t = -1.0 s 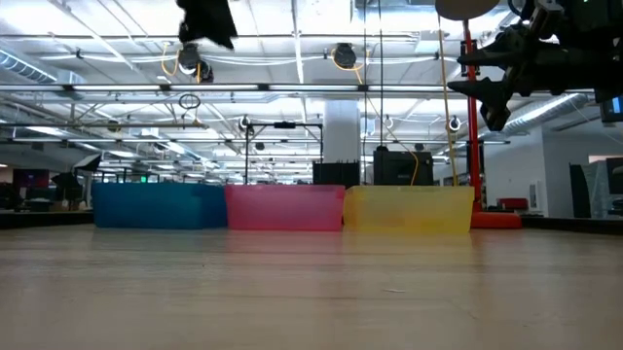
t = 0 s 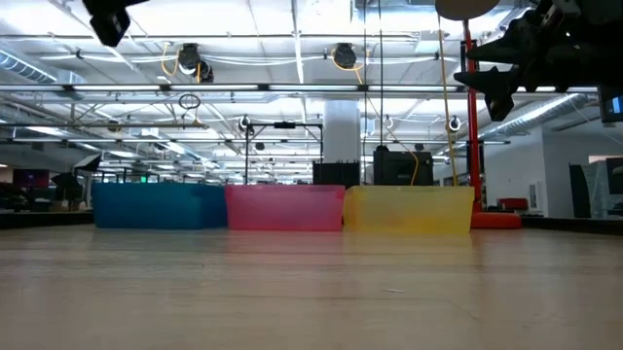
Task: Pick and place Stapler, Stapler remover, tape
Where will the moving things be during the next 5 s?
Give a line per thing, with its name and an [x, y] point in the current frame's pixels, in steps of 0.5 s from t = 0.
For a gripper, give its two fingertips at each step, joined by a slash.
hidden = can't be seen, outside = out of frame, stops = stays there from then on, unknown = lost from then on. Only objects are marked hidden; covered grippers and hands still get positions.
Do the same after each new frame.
robot's left gripper: outside [146, 53]/[139, 35] [142, 89]/[136, 76] [152, 103]/[150, 92] [155, 114]/[152, 104] [159, 88]/[154, 78] [158, 114]/[157, 104] stops
robot's right gripper: [462, 56]/[454, 77] [473, 45]/[463, 67] [484, 57]/[476, 78] [473, 104]/[471, 122] [472, 88]/[468, 106] [472, 86]/[468, 104] [472, 112]/[470, 127] [472, 129]/[474, 142] [468, 112]/[468, 126] stops

